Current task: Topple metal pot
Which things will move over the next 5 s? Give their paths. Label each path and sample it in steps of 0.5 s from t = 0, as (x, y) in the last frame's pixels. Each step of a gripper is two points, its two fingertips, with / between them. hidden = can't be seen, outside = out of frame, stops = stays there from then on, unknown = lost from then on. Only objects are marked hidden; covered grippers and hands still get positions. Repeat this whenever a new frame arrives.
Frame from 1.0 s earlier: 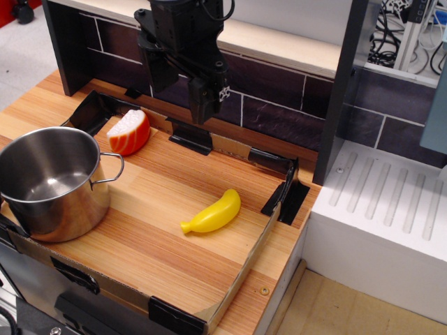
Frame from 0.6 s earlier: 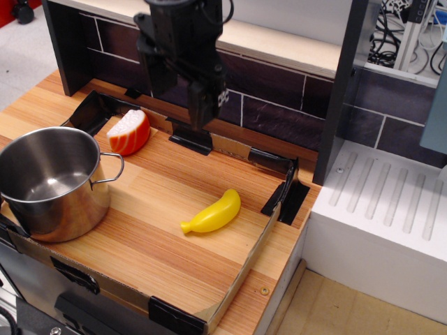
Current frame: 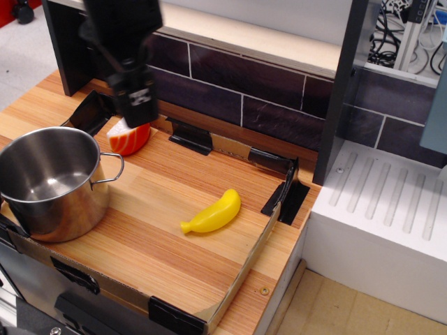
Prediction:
metal pot: (54, 184) (54, 184) (54, 184) (56, 187) (68, 188) (72, 186) (70, 186) (68, 187) (66, 187) (57, 179) (53, 176)
black robot gripper: (142, 124)/(126, 82) (81, 189)/(74, 142) (75, 232)/(73, 181) (77, 231)/(73, 198) (79, 218)/(76, 205) (89, 198)/(86, 182) (99, 185)/(96, 162) (108, 172)/(106, 143) (119, 163)/(115, 124) (122, 153)/(116, 109) (115, 93)/(109, 51)

